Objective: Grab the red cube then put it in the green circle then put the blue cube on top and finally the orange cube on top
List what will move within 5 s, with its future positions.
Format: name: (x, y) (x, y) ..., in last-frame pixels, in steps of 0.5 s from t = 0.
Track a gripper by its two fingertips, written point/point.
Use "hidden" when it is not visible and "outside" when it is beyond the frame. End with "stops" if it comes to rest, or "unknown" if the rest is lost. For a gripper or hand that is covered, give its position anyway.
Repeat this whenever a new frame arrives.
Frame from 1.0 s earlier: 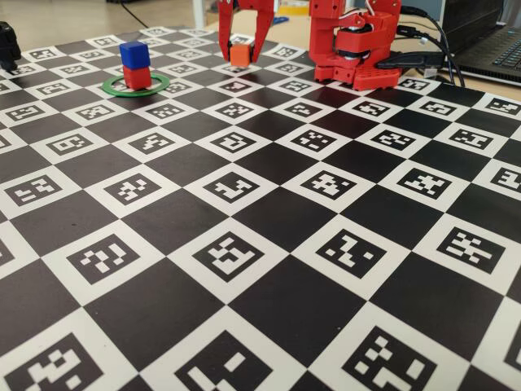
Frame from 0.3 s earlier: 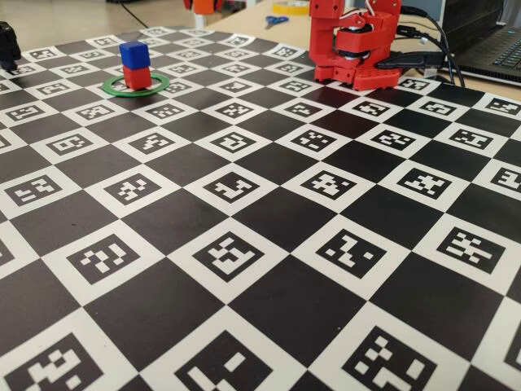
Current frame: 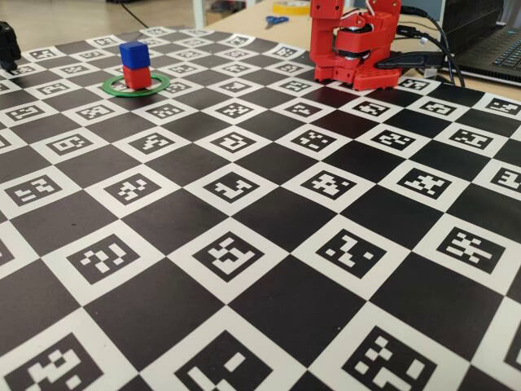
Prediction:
orange cube: hidden hidden (132, 0) (132, 7) (133, 18) (134, 28) stops
red robot gripper: outside outside (113, 4)/(146, 2) (114, 12)/(146, 10) (116, 26)/(147, 23) (115, 37)/(148, 34) (99, 37)/(149, 36) (93, 37)/(152, 39) (122, 39)/(169, 40) (167, 40)/(194, 41) (212, 42)/(219, 42)

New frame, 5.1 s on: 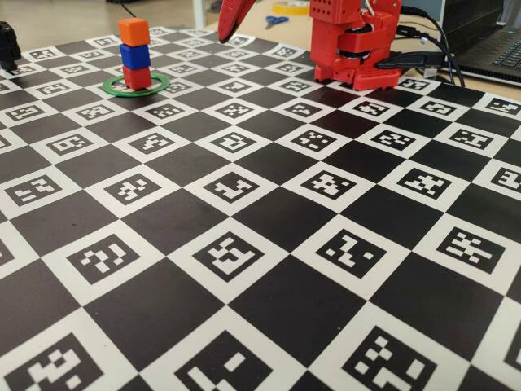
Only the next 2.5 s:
red robot gripper: (221, 42)/(224, 42) (242, 88)/(243, 89) (255, 86)/(258, 87) (261, 89)/(265, 90) (268, 92)/(271, 93) (272, 94)/(275, 95)

